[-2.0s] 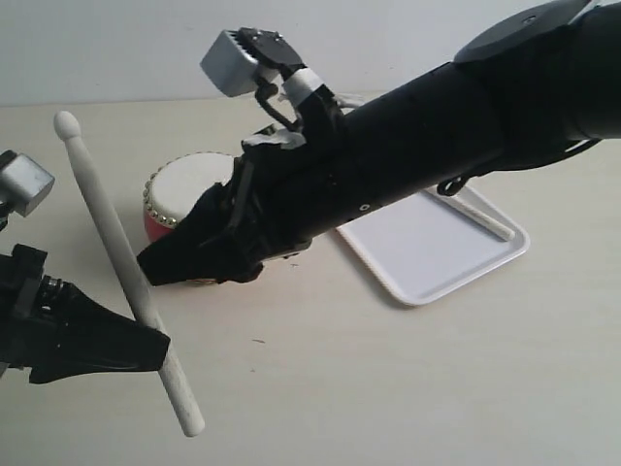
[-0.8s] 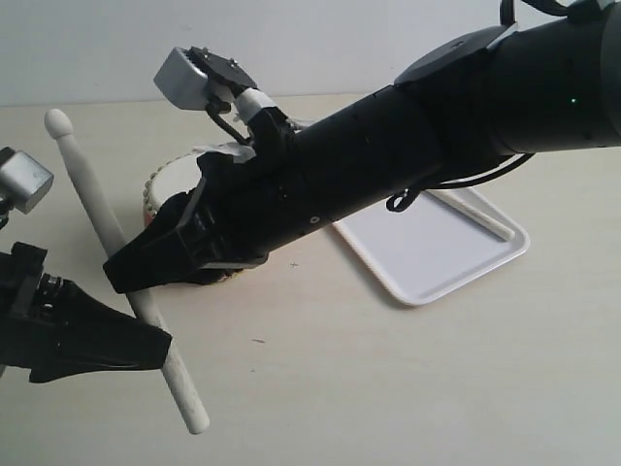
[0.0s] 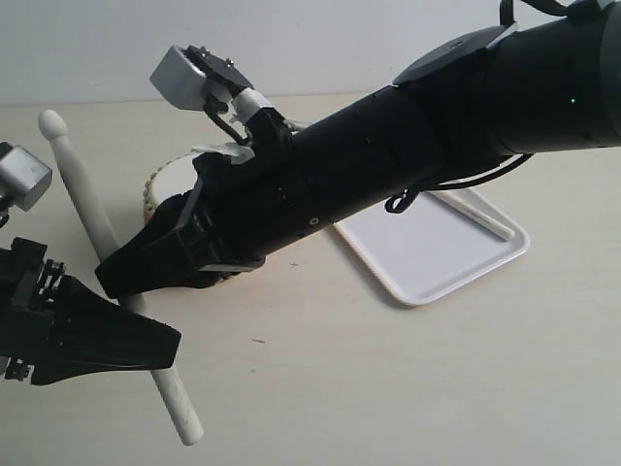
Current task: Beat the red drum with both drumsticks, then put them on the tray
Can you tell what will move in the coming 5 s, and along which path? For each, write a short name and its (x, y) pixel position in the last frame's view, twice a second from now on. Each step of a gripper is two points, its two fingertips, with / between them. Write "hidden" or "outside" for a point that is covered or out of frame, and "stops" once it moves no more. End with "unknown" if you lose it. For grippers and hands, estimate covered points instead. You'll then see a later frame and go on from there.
white wooden drumstick: (121, 279) (213, 212) (349, 161) (405, 182) (407, 196) (408, 206) (409, 212) (408, 217) stops
robot's left gripper: (164, 340)/(183, 354) (161, 336)/(180, 354) (154, 335)/(155, 337) (113, 337)/(114, 338) (110, 339)/(110, 339) (110, 340)/(110, 340) (99, 321)/(99, 321) outside outside outside outside
robot's right gripper: (103, 284)/(118, 275) (194, 210)/(207, 207) (355, 123)/(368, 118) (396, 190)/(406, 182) (395, 204)/(404, 197) (395, 200)/(406, 191) (410, 187)/(423, 177) (424, 65)/(424, 64) (523, 144)/(523, 143) outside outside

